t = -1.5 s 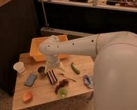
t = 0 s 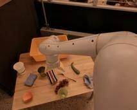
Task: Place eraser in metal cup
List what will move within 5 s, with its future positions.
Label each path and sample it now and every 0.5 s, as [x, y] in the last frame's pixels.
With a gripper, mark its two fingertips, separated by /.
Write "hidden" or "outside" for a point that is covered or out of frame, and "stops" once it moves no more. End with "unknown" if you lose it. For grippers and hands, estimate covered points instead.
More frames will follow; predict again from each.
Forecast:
striped block eraser: [52, 77] [52, 77] [52, 77] [52, 77] [52, 77] [52, 77] [52, 77] [52, 77] [52, 77] [52, 77] [53, 74]
robot's right gripper: [46, 73]/[63, 71] [46, 73]/[62, 71] [46, 74]/[61, 70] [45, 77]/[58, 69] [44, 78]/[58, 69] [46, 80]/[58, 72] [47, 80]/[59, 73] [45, 80]/[57, 72] [46, 79]/[53, 74] [49, 77]/[50, 76] [51, 72]/[52, 72]

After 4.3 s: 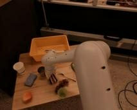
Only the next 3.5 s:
striped block eraser: [52, 77] [53, 75] [52, 71] [49, 68] [44, 68] [42, 69] stops
robot's right gripper: [48, 78]/[52, 76] [50, 75]/[51, 75] [52, 69]/[53, 68] [47, 66]/[48, 65] [42, 66]/[43, 66] [41, 68]/[41, 67] [37, 71]/[45, 65] [34, 72]/[46, 63]

